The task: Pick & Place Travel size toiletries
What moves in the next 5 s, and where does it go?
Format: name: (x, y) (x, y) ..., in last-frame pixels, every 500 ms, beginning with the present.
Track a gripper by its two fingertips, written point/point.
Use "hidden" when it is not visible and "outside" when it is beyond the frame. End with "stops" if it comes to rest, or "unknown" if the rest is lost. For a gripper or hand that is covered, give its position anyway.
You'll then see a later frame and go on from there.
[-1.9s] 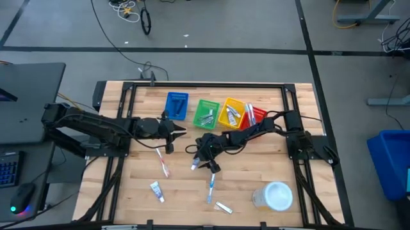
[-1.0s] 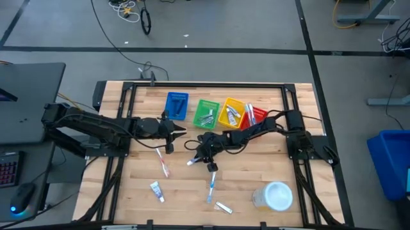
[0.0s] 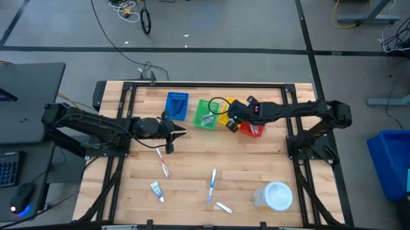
blue wrapped toothbrush: (211, 186) (211, 186) (211, 186) (211, 186) (211, 186) (211, 186) (211, 186) (211, 185) (211, 179) (220, 153) (243, 125)
robot's right gripper: (234, 113)/(236, 111) (229, 115)/(232, 113) (220, 122)/(223, 117) (212, 158)/(210, 150) (214, 185)/(209, 176) (214, 191)/(208, 183) (214, 190)/(209, 183) (213, 189)/(208, 183) (210, 184)/(209, 182) (219, 151)/(219, 149) (245, 122)/(246, 121)

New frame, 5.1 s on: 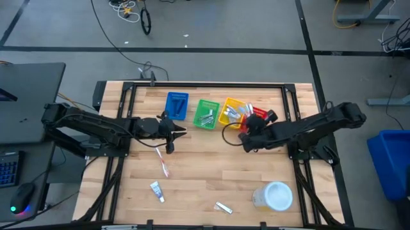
robot's right gripper: (248, 119)/(250, 118) (250, 112)/(252, 112) (245, 115)/(249, 113) (233, 111)/(240, 106) (220, 124)/(223, 119) (219, 133)/(222, 127) (214, 157)/(214, 150) (207, 178)/(207, 168) (225, 210)/(227, 201) (227, 213)/(230, 204) (228, 210)/(229, 204)

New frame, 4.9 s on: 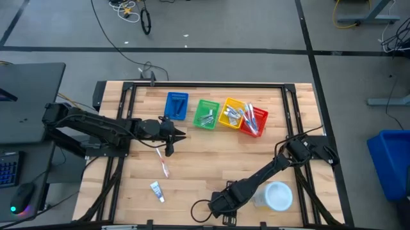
robot's left gripper: (186, 134)/(186, 137) (186, 134)/(186, 137) (186, 136)/(186, 139) (189, 130)/(190, 134) (192, 126)/(194, 131) (203, 127)/(205, 132) (207, 130)/(208, 132) (207, 131)/(208, 132) (207, 130)/(207, 131) (202, 116)/(203, 117) (205, 110)/(206, 111)
robot's right gripper: (228, 212)/(229, 205) (229, 207)/(229, 204) (226, 169)/(227, 166) (226, 138)/(226, 135) (215, 134)/(216, 131) (212, 133)/(213, 130) (210, 134)/(210, 131) (210, 135)/(210, 132) (208, 136)/(209, 131) (212, 137)/(214, 131) (212, 137)/(214, 132)

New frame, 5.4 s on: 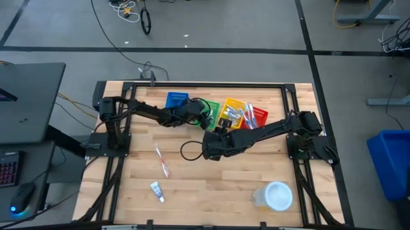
small toothpaste tube: (157, 191) (157, 191) (157, 191) (157, 191) (157, 191) (158, 192) (158, 192) (161, 192) (170, 186) hidden hidden
robot's left gripper: (205, 108)/(208, 112) (206, 106)/(210, 111) (183, 119)/(185, 125) (167, 142)/(167, 148) (165, 146)/(166, 152) (166, 173)/(164, 178) (159, 185)/(157, 192) (161, 192)/(157, 199) (165, 190)/(163, 194) (185, 170)/(184, 174) (196, 148)/(196, 151)
robot's right gripper: (212, 137)/(214, 132) (212, 140)/(213, 135) (214, 145)/(215, 140) (216, 146)/(217, 142) (198, 155)/(199, 147) (199, 153)/(200, 145) (199, 153)/(201, 146) (200, 153)/(201, 146) (198, 155)/(200, 146) (198, 167)/(197, 155) (195, 158)/(196, 147)

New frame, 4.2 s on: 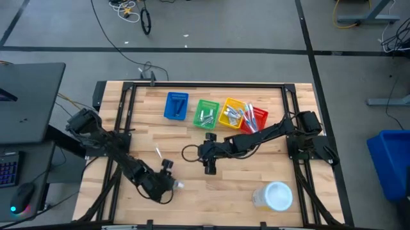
small toothpaste tube: (174, 183) hidden hidden hidden hidden hidden (224, 121) (228, 115) hidden (232, 111) (232, 111)
robot's left gripper: (175, 181)/(174, 185) (189, 158)/(189, 162) (197, 145)/(197, 149) (197, 143)/(198, 147) (198, 143)/(198, 147) (197, 143)/(198, 148) (197, 141)/(198, 149) (198, 141)/(200, 148) (198, 141)/(200, 148) (198, 141)/(200, 149) (187, 159)/(185, 166)
robot's right gripper: (198, 160)/(199, 150) (197, 167)/(196, 155) (198, 151)/(199, 141) (201, 149)/(201, 142) (201, 147)/(201, 143) (203, 147)/(203, 144) (223, 134)/(224, 131) (232, 117)/(235, 114) (233, 116)/(237, 113) (220, 122)/(226, 116) (207, 140)/(209, 132)

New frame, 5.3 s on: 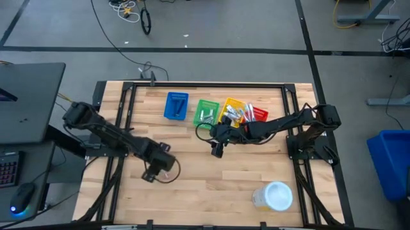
red wrapped toothbrush: (163, 162) hidden hidden hidden (182, 150) (200, 135) (204, 126) (204, 125) (204, 124) (205, 124) (208, 122)
robot's left gripper: (165, 164)/(161, 171) (165, 163)/(161, 169) (165, 162)/(160, 168) (164, 165)/(164, 166) (185, 149)/(185, 150) (205, 134)/(206, 135) (206, 126)/(206, 127) (207, 124)/(207, 125) (206, 122)/(207, 123) stops
robot's right gripper: (207, 141)/(210, 131) (207, 142)/(210, 132) (207, 147)/(209, 136) (206, 146)/(208, 136) (204, 136)/(207, 126) (218, 133)/(220, 123) (210, 136)/(211, 126) (202, 136)/(203, 127) (197, 130)/(199, 123) (198, 126)/(199, 125) (199, 126)/(199, 125)

